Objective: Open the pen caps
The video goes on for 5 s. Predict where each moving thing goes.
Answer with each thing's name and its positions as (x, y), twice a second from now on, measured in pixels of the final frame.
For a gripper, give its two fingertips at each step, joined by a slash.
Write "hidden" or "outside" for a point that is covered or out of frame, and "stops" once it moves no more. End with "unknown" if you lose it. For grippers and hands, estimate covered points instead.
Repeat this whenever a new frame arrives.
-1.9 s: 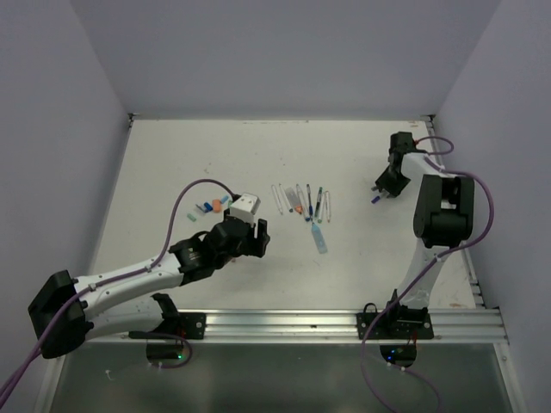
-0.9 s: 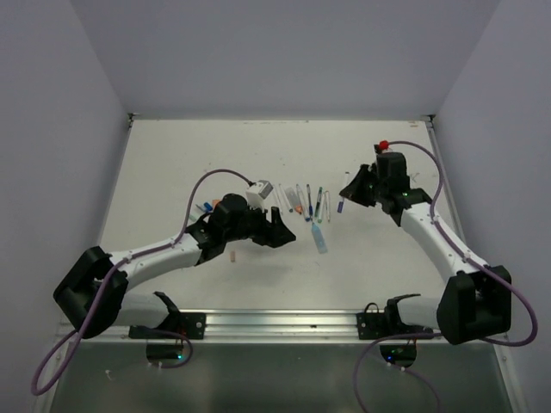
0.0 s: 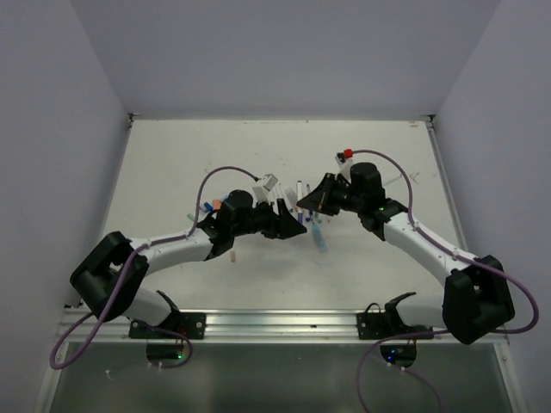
white pen with blue tip: (300, 201) (298, 202) (298, 202) (289, 200) (272, 202) (279, 194) (303, 192) (324, 202) (338, 210) stops
dark blue pen cap: (300, 219) (299, 219) hidden hidden hidden hidden hidden hidden hidden hidden (232, 244)
robot's left gripper: (294, 226)/(306, 228) (302, 221)/(307, 221) (302, 223)/(302, 223) (295, 225)/(295, 225) (275, 218)/(275, 218) (270, 232)/(270, 232) (250, 239)/(251, 239) (237, 241)/(238, 241) (231, 240)/(236, 240) (228, 239)/(237, 239) (231, 223)/(242, 223)
robot's right gripper: (299, 204)/(299, 204) (296, 206)/(296, 206) (294, 205)/(297, 206) (285, 211)/(287, 212) (269, 204)/(272, 204) (276, 193)/(278, 194) (319, 196)/(322, 196) (337, 210)/(340, 210) (335, 214)/(338, 214) (332, 213)/(340, 213) (355, 189)/(368, 193)

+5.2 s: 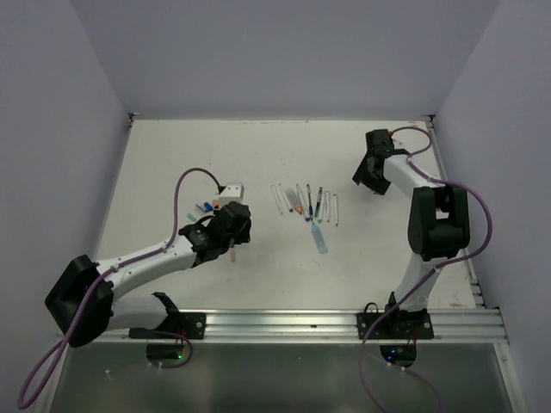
white pen with grey tip: hidden (387, 182) (387, 182) (365, 188) (343, 194) (324, 200) (307, 204) (299, 206) (301, 208) (298, 206) (295, 197)
grey pen cap: hidden (375, 188) (375, 188) (357, 197) (339, 207) (322, 214) (307, 220) hidden hidden hidden hidden
robot's left gripper: (235, 227)/(246, 227) (238, 227)/(256, 228) (239, 228)/(259, 231) (239, 228)/(259, 231) (262, 228)/(279, 233) (288, 232)/(302, 234) (294, 231)/(305, 231) (301, 224)/(308, 225) (301, 226)/(301, 226) (298, 228)/(298, 228) (287, 220)/(287, 220)
robot's right gripper: (360, 184)/(375, 191) (372, 177)/(385, 187) (376, 180)/(386, 188) (381, 185)/(381, 185) (359, 193)/(359, 193) (311, 208)/(311, 208) (301, 213)/(302, 213) (298, 215)/(298, 215) (296, 214)/(299, 216) (288, 212)/(289, 212) (282, 204)/(284, 204)

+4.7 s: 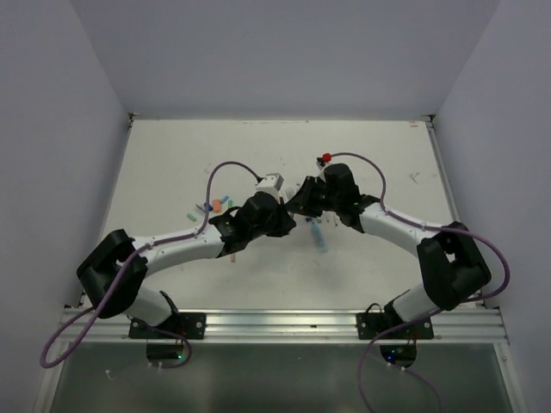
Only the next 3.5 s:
white pen with grey tip: (294, 201) (296, 194) (297, 186) (335, 198) (348, 207) stops
grey pen cap: hidden hidden (263, 219) hidden hidden hidden hidden (245, 237)
robot's left gripper: (292, 223)/(293, 223) (278, 228)/(278, 228) (265, 223)/(266, 223) (253, 237)/(254, 237) (246, 240)/(247, 240) (245, 234)/(250, 234) (236, 231)/(250, 231) (240, 225)/(264, 225)
robot's right gripper: (285, 206)/(287, 207) (274, 208)/(276, 209) (286, 193)/(288, 194) (346, 200)/(348, 200) (344, 211)/(347, 212) (342, 211)/(347, 212) (340, 206)/(350, 208) (336, 210)/(364, 214)

